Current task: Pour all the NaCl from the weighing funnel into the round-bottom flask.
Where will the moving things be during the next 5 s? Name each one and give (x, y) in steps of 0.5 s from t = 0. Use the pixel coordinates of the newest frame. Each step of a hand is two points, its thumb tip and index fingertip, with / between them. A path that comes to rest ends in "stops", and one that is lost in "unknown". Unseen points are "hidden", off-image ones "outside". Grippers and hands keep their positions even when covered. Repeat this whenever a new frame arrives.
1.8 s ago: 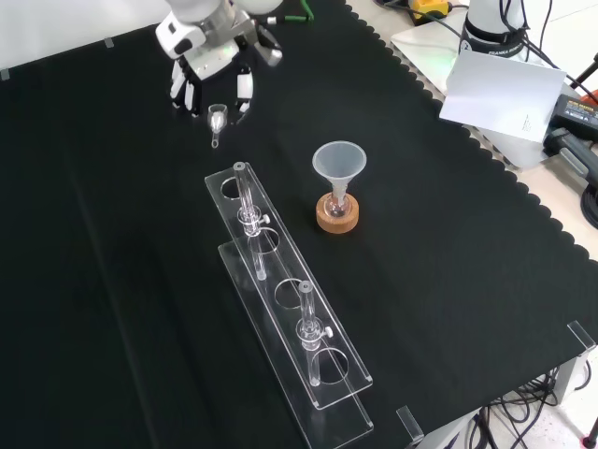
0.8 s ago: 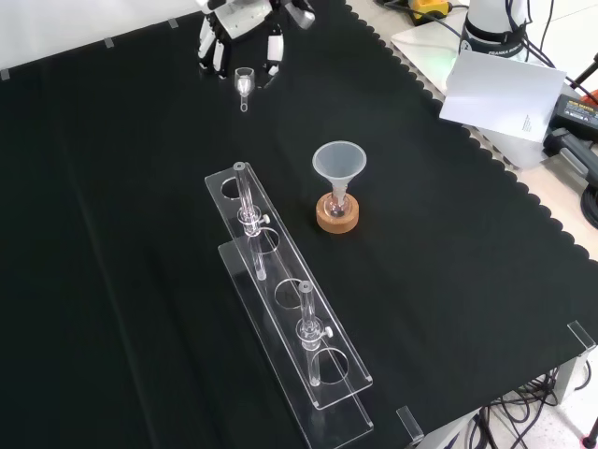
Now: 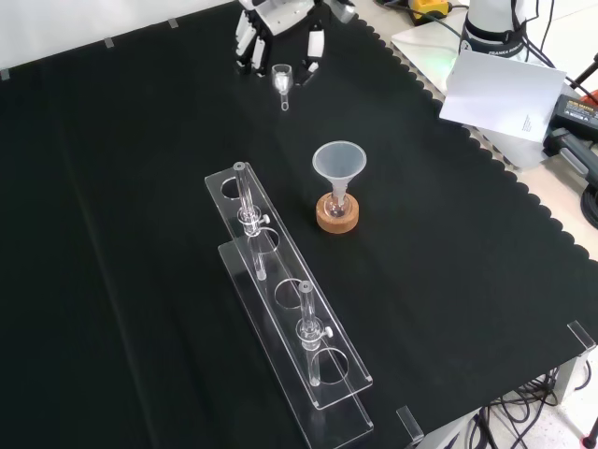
glass weighing funnel: (282, 83) (314, 91) (324, 98) (328, 103) (326, 105) (328, 108) (330, 110) (331, 112) (332, 113) stops
five-fingered robot hand: (299, 83)/(264, 75) (331, 89)/(296, 83) (340, 95)/(306, 91) (343, 100)/(310, 98) (341, 103)/(309, 101) (343, 104)/(311, 104) (345, 105)/(312, 107) (346, 107)/(313, 109) (347, 108)/(314, 111) stops

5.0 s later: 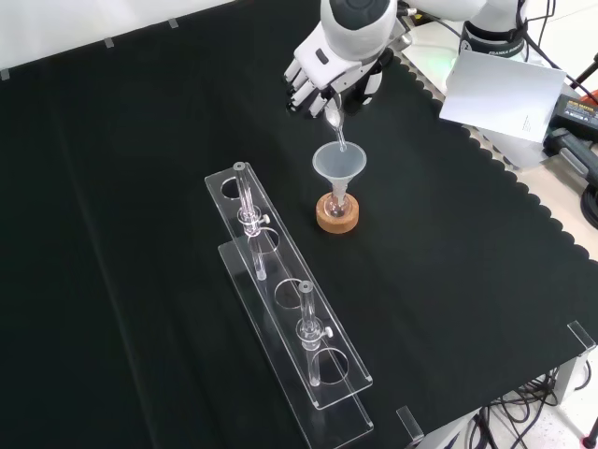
five-fingered robot hand: (349, 110)/(317, 115) (349, 109)/(317, 114) (350, 109)/(317, 115) (350, 109)/(317, 115) (349, 109)/(315, 116) (350, 111)/(316, 119) (351, 112)/(318, 121) (353, 112)/(319, 123) (353, 113)/(319, 124) stops

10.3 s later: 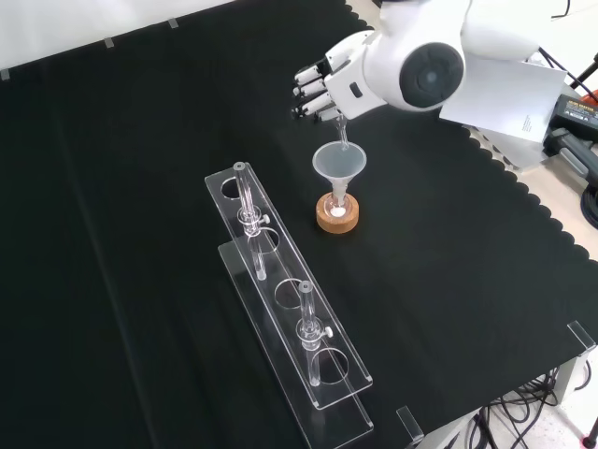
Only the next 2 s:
glass weighing funnel: (340, 120) (327, 108) (312, 94) (299, 78) (312, 88)
five-fingered robot hand: (354, 109)/(320, 120) (342, 99)/(306, 106) (328, 87)/(291, 90) (316, 73)/(278, 73) (330, 85)/(292, 83)

